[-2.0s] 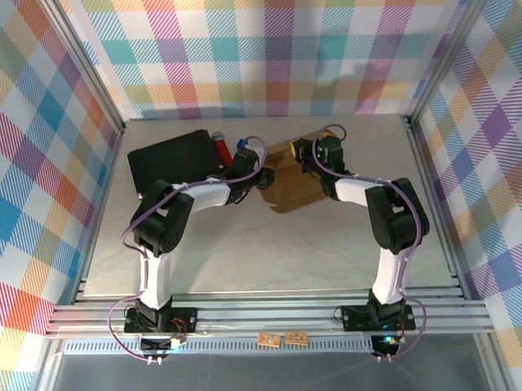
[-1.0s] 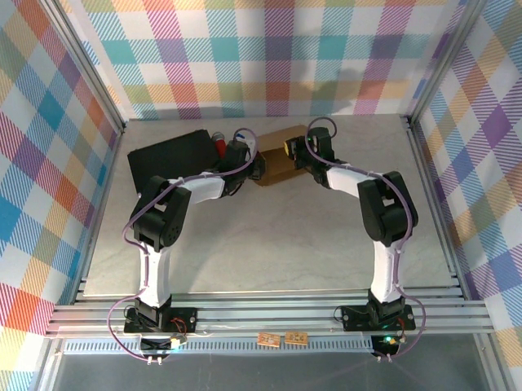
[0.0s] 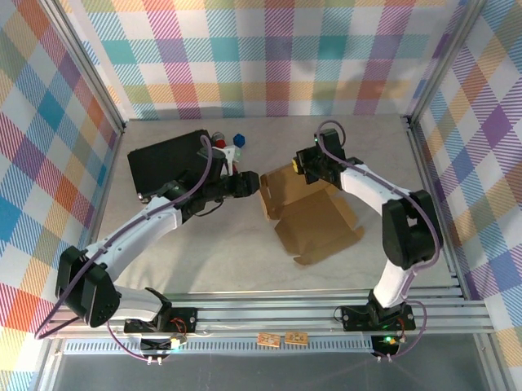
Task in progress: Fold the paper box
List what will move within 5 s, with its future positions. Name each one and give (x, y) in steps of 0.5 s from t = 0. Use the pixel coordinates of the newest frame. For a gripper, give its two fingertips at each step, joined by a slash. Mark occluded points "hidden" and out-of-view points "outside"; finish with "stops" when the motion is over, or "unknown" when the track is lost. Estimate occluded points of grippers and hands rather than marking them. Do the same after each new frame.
brown cardboard box: (310, 209) (309, 208) (308, 206) (310, 200) (300, 181) stops
robot's left gripper: (244, 181)/(257, 180) (241, 185)/(255, 182) (247, 198)/(254, 197) (252, 194)/(260, 193) (232, 183)/(242, 182) (234, 189)/(242, 188) (245, 182)/(252, 183) (253, 181)/(260, 183) (259, 179)/(267, 181) (258, 175)/(265, 177) (259, 172)/(260, 172)
robot's right gripper: (295, 162)/(295, 163) (291, 161)/(291, 161) (291, 157)/(291, 158) (296, 159)/(296, 160) (291, 152)/(291, 152) (285, 149)/(285, 150) stops

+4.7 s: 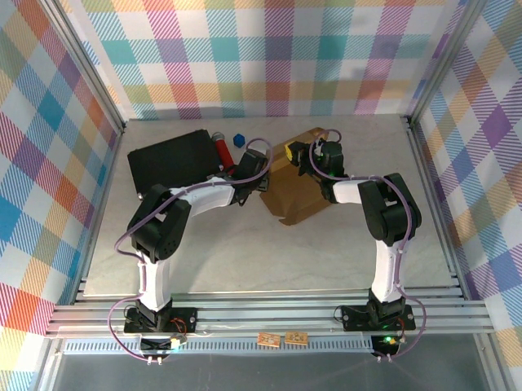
brown cardboard box: (298, 177) (297, 179) (294, 188) (290, 203) (287, 209) (287, 209) (286, 209) (281, 210) (278, 211) (280, 207) (282, 204)
robot's left gripper: (259, 175)/(262, 175) (258, 171)/(259, 171) (252, 176)/(252, 176) (247, 191)/(248, 191) (247, 188)/(248, 188) (248, 188)/(248, 188) (248, 186)/(248, 186) stops
robot's right gripper: (285, 146)/(285, 147) (286, 145)/(286, 146) (312, 131)/(314, 147) (324, 153)/(329, 169) (321, 139)/(328, 150) (307, 152)/(316, 161) (302, 162)/(309, 170) (300, 164)/(304, 169) (302, 166)/(305, 171) (306, 164)/(315, 173) (313, 199)/(322, 206)

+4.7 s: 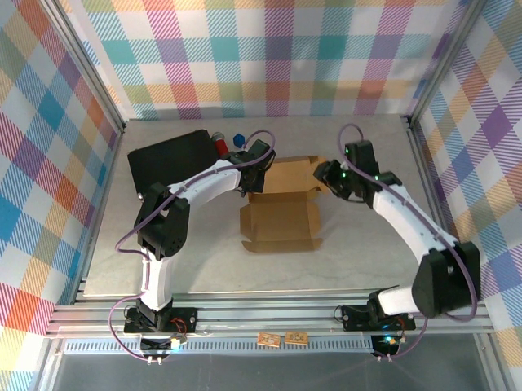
brown cardboard box: (282, 204) (282, 204) (281, 203) (277, 201) (277, 200) (280, 201) (280, 202) (280, 203) (276, 206) (278, 203) (271, 211)
robot's left gripper: (246, 184)/(247, 184) (246, 183)/(247, 184) (246, 183)/(247, 183) (242, 180)/(242, 180) (241, 180)/(241, 180) (244, 181)/(244, 181) (245, 180)/(245, 180) (247, 181)/(247, 181) (246, 181)/(247, 181) (244, 183)/(244, 183) (236, 188)/(236, 188)
robot's right gripper: (316, 174)/(325, 182) (309, 193)/(318, 199) (303, 191)/(312, 196) (299, 189)/(300, 189) (288, 193)/(299, 192) (325, 169)/(340, 170) (317, 171)/(328, 171) (319, 173)/(319, 173) (312, 181)/(313, 181) (308, 173)/(323, 175) (334, 173)/(341, 178)

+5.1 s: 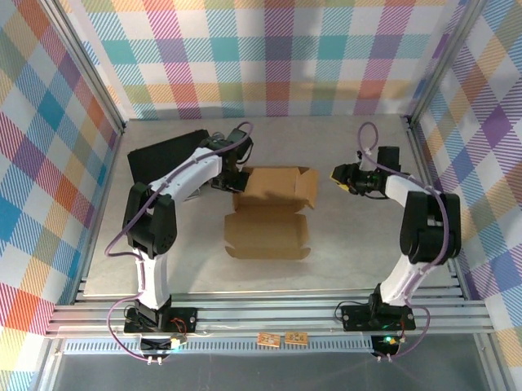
brown cardboard box: (269, 213) (261, 215) (259, 214) (259, 212) (258, 211) (258, 212) (258, 210) (257, 211) (255, 212) (253, 214) (251, 216)
robot's right gripper: (330, 176)/(335, 181) (303, 186)/(307, 190) (295, 190)/(298, 193) (289, 187)/(295, 189) (284, 185)/(293, 186) (281, 188)/(290, 189) (278, 188)/(287, 187) (279, 188)/(283, 187) (281, 187)/(284, 187) (277, 190)/(287, 190) (277, 192)/(286, 193)

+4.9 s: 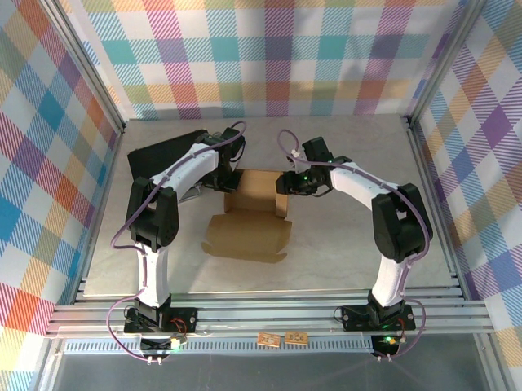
brown cardboard box: (251, 216) (252, 218) (257, 216) stops
robot's right gripper: (276, 191)/(286, 191) (282, 194)/(287, 193) (287, 190)/(289, 190) (293, 188)/(294, 188) (294, 188)/(295, 188) (294, 189)/(296, 188) (294, 191)/(295, 191) stops

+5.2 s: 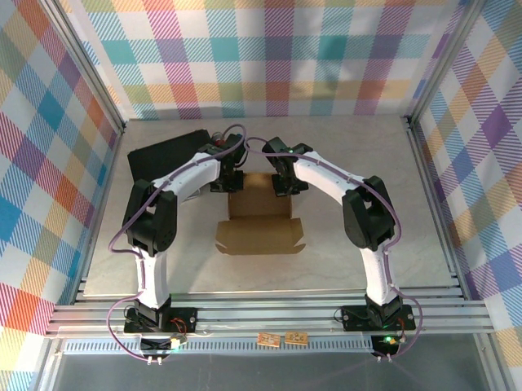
brown cardboard box: (259, 214) (261, 216) (264, 215) (264, 214) (263, 214) (263, 214) (265, 212) (266, 200) (269, 182) (271, 183) (272, 187)
robot's left gripper: (227, 189)/(228, 189) (218, 189)/(232, 189) (214, 177)/(230, 171) (220, 185)/(231, 179) (222, 202)/(234, 200) (229, 198)/(230, 198) (229, 198)/(229, 197) (226, 196)/(227, 196) (229, 192)/(229, 191) (232, 194)/(232, 194) (237, 200)/(252, 185)
robot's right gripper: (290, 191)/(291, 191) (290, 192)/(291, 192) (293, 191)/(295, 191) (293, 190)/(295, 190) (291, 191)/(293, 191) (291, 190)/(293, 190) (291, 187)/(293, 186) (290, 169)/(306, 168) (307, 192)/(321, 203) (292, 197)/(302, 204) (303, 190)/(304, 190)

